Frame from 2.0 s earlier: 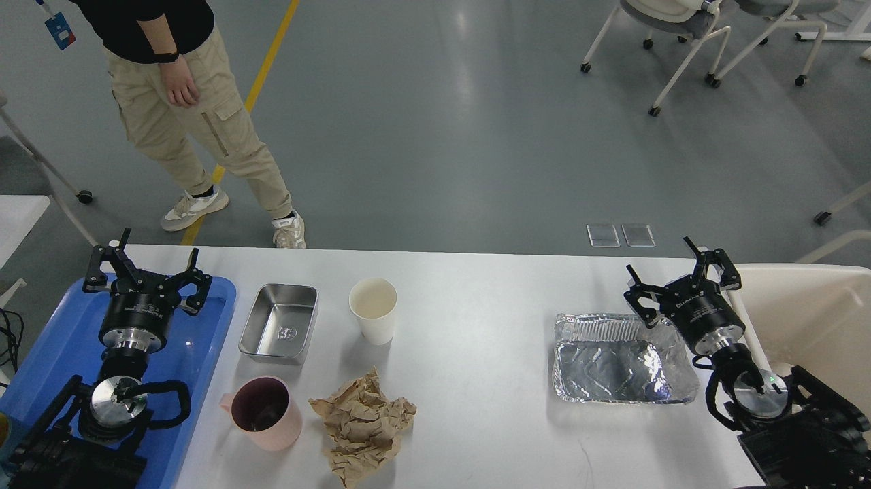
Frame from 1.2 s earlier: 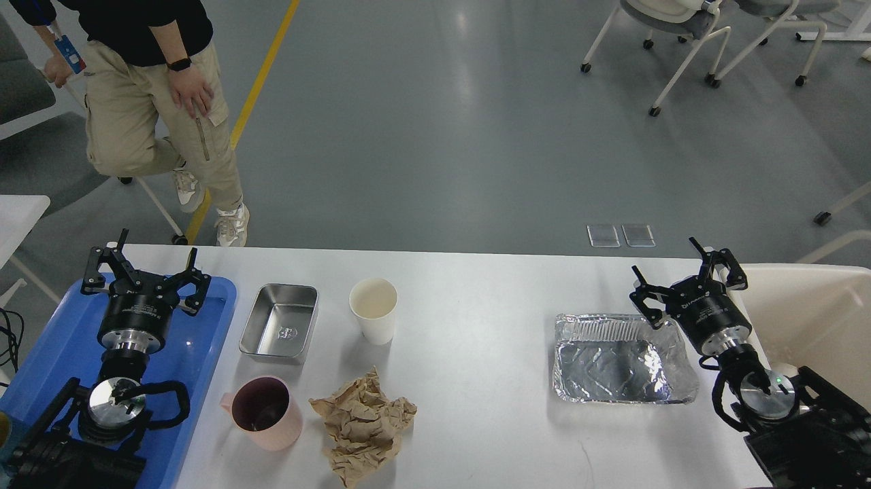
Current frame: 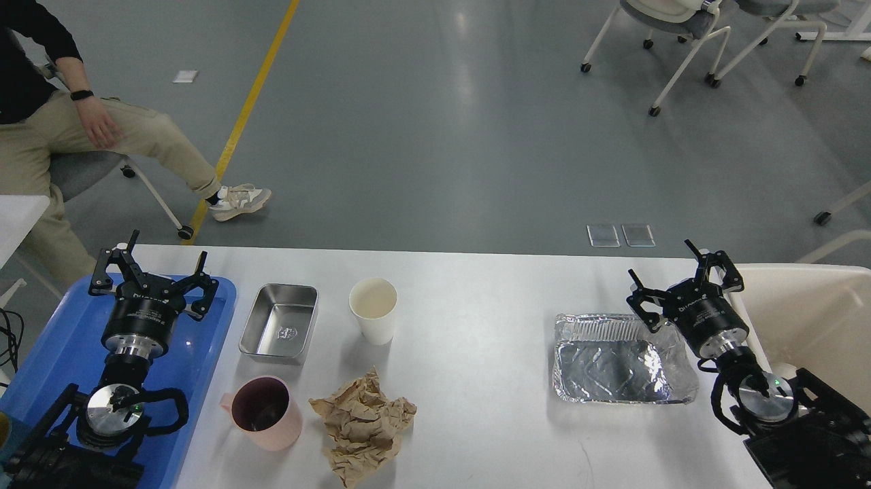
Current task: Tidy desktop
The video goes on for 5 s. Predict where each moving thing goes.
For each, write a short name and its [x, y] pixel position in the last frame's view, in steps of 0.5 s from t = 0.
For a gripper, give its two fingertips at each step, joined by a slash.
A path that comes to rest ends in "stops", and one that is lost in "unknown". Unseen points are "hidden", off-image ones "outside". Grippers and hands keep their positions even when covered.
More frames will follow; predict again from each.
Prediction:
robot's left gripper: [144, 232]/[204, 251] [150, 224]/[207, 250] [126, 229]/[164, 275] [17, 265]/[19, 326] outside outside [20, 296]/outside [161, 318]/[109, 320] [263, 351]/[221, 324] [266, 390]/[231, 353] [281, 394]/[250, 361]
robot's right gripper: [680, 238]/[630, 265] [685, 238]/[634, 265] [687, 241]/[637, 269] [687, 247]/[637, 275] [701, 260]/[651, 288] [705, 269]/[656, 297] [706, 269]/[656, 297] [710, 266]/[659, 294] [718, 272]/[668, 301] [746, 274]/[695, 303] [747, 277]/[696, 306]

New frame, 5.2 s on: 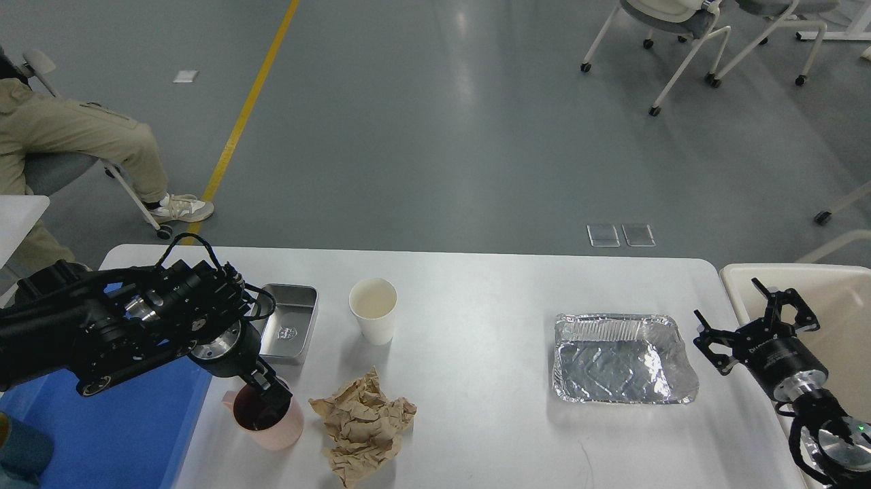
pink mug: [267, 414] [284, 415] [282, 405] [220, 374] [116, 356] [62, 383] [79, 411] [95, 438] [112, 443] [121, 444] [121, 444]
crumpled brown paper: [362, 427] [368, 427] [377, 434] [388, 447] stops
robot's left gripper: [284, 391]/[259, 363] [283, 388]/[278, 382] [289, 386]/[288, 385] [230, 336]/[229, 335] [99, 320]/[98, 319] [19, 357]/[17, 355] [17, 393]/[15, 392] [74, 413]/[71, 411] [108, 428]/[90, 416] [144, 344]/[107, 338] [117, 229]/[103, 265]

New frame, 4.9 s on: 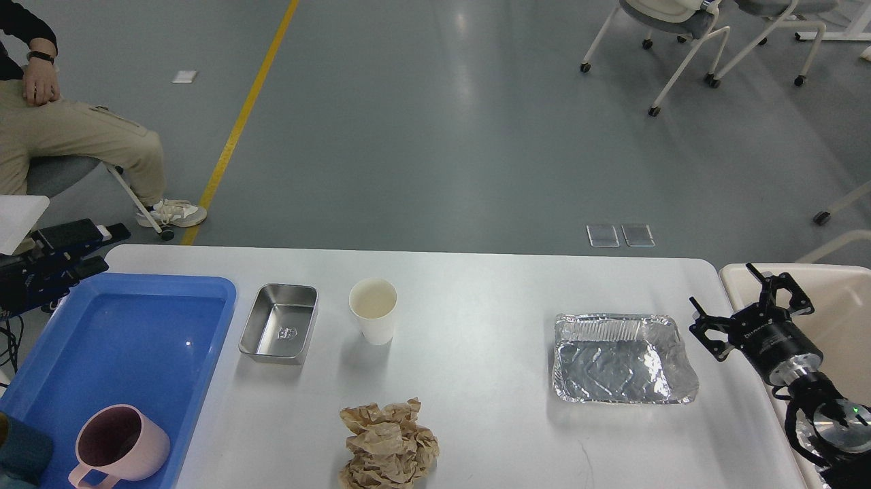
robot's left gripper: [122, 224]/[104, 257] [104, 258]/[94, 303] outside outside [47, 332]/[3, 371] [130, 281]/[78, 298] [230, 308]/[182, 297] [270, 320]/[228, 302] [259, 323]/[217, 305] [271, 332]/[234, 316] [271, 339]/[243, 326]

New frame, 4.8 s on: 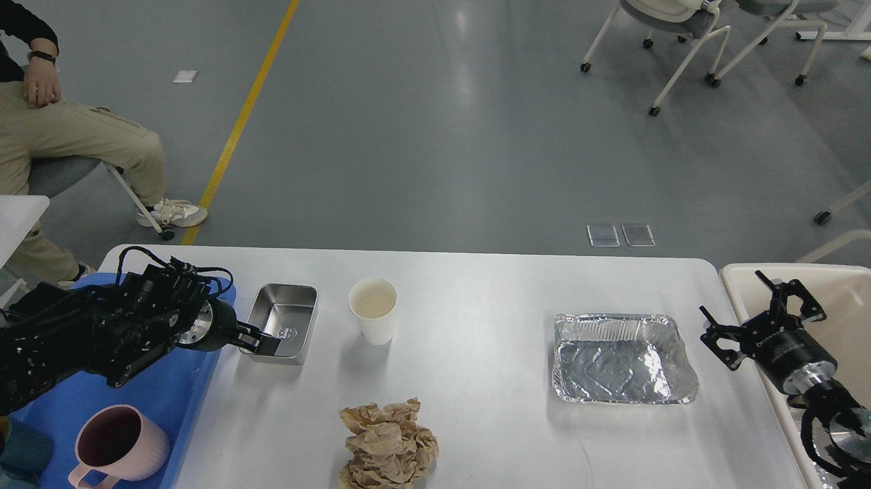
small steel pan: [279, 323] [280, 323] [291, 335] [266, 307] [240, 272] [106, 277] [124, 307] [143, 337] [154, 354] stops
robot's left gripper: [275, 340]/[242, 325] [260, 342]/[249, 337] [261, 343]/[261, 343] [235, 328]/[234, 328] [150, 263]/[149, 263] [65, 290]/[64, 290] [63, 332]/[61, 331] [102, 355]/[99, 355] [142, 355]/[96, 354] [116, 241]/[80, 268] [34, 163]/[38, 208]

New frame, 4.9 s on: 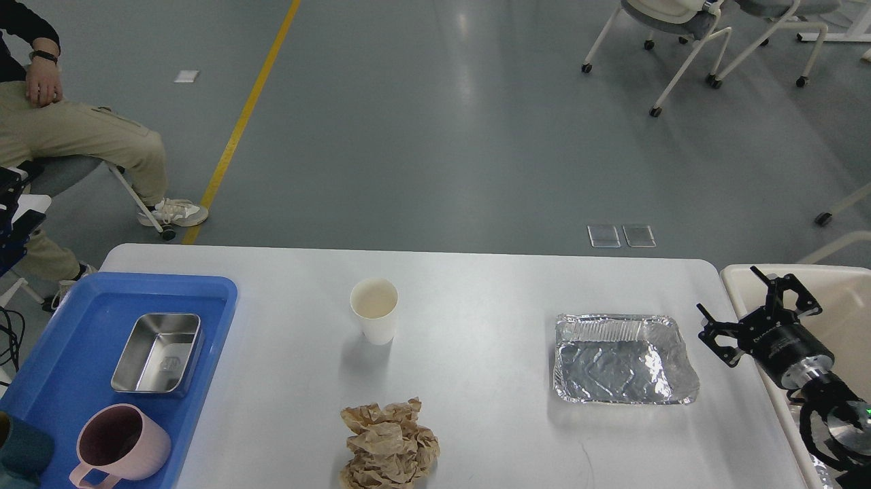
robot's left gripper: [37, 165]/[37, 211] [43, 175]/[73, 223] [105, 169]/[150, 211] [148, 199]/[191, 239] [158, 219]/[197, 259] [152, 218]/[189, 260] [163, 201]/[204, 242] [197, 199]/[235, 240] [194, 206]/[231, 246] [186, 206]/[224, 246] [173, 202]/[213, 243]
robot's right gripper: [747, 265]/[699, 299] [742, 267]/[696, 302] [747, 263]/[701, 301] [748, 258]/[707, 298] [790, 252]/[748, 295] [808, 227]/[769, 278] [821, 238]/[809, 299] [860, 235]/outside [825, 304]/[861, 362] [843, 275]/outside [744, 300]/[778, 329]

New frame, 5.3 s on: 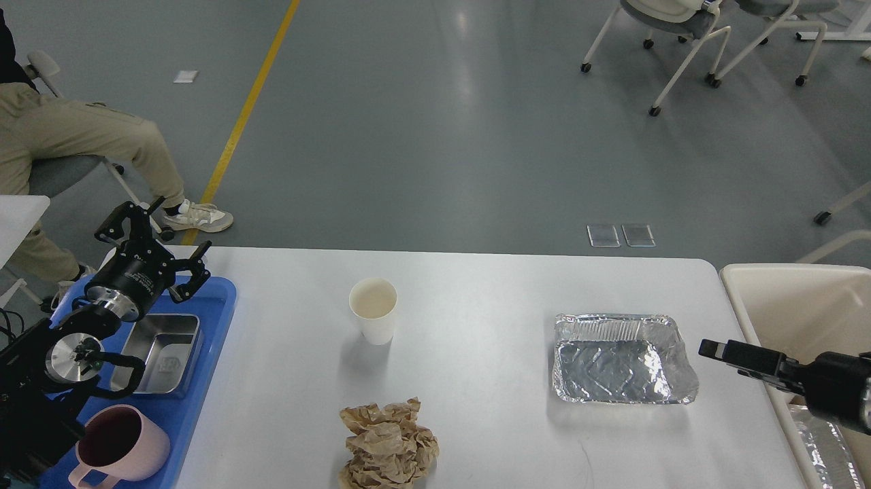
aluminium foil tray: [623, 359] [623, 359] [623, 359] [620, 359] [613, 359] [608, 358] [602, 358] [601, 350] [629, 287] [568, 246] [504, 259]
robot's left gripper: [166, 200]/[208, 241] [138, 212]/[182, 251] [127, 221]/[172, 260] [129, 224]/[174, 262] [124, 227]/[170, 265] [120, 229]/[166, 266] [120, 230]/[167, 267] [124, 231]/[170, 268] stops
robot's right gripper: [693, 343]/[730, 360] [663, 342]/[702, 356] [654, 349]/[693, 364] [636, 354]/[674, 370] [623, 367]/[660, 383] [613, 373]/[642, 385] [627, 401]/[627, 401] [631, 389]/[631, 389] [675, 310]/[675, 310] [607, 278]/[607, 278] [544, 292]/[544, 292]

